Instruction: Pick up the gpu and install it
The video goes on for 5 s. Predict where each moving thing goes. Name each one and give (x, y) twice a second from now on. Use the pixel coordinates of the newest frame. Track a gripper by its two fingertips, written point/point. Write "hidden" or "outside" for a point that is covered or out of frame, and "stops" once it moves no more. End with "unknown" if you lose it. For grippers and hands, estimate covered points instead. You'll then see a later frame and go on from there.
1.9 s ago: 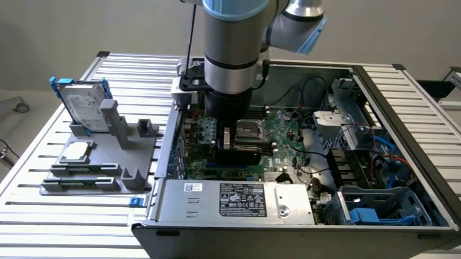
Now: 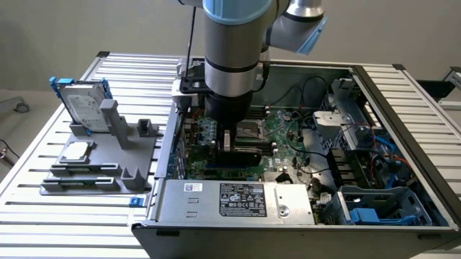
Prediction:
gripper: (224, 150)/(224, 156) (224, 150)/(224, 157) (224, 150)/(224, 157) (224, 149)/(224, 158) (224, 144)/(224, 161) (224, 142)/(224, 158) (223, 137)/(224, 153) (223, 132)/(224, 148) (224, 136)/(224, 143) (224, 139)/(224, 140) (224, 139)/(224, 140)

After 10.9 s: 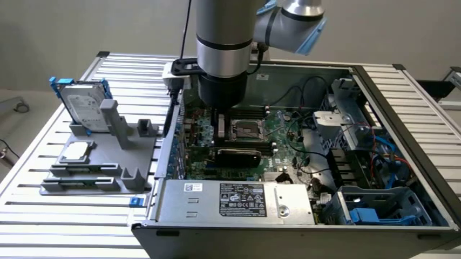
gripper: (220, 142)/(220, 142) (215, 143)/(215, 143) (210, 144)/(210, 144) (206, 143)/(206, 144) (202, 143)/(202, 143) (199, 142)/(199, 142) (196, 140)/(196, 141) (195, 139)/(195, 139) (194, 140)/(194, 140) stops

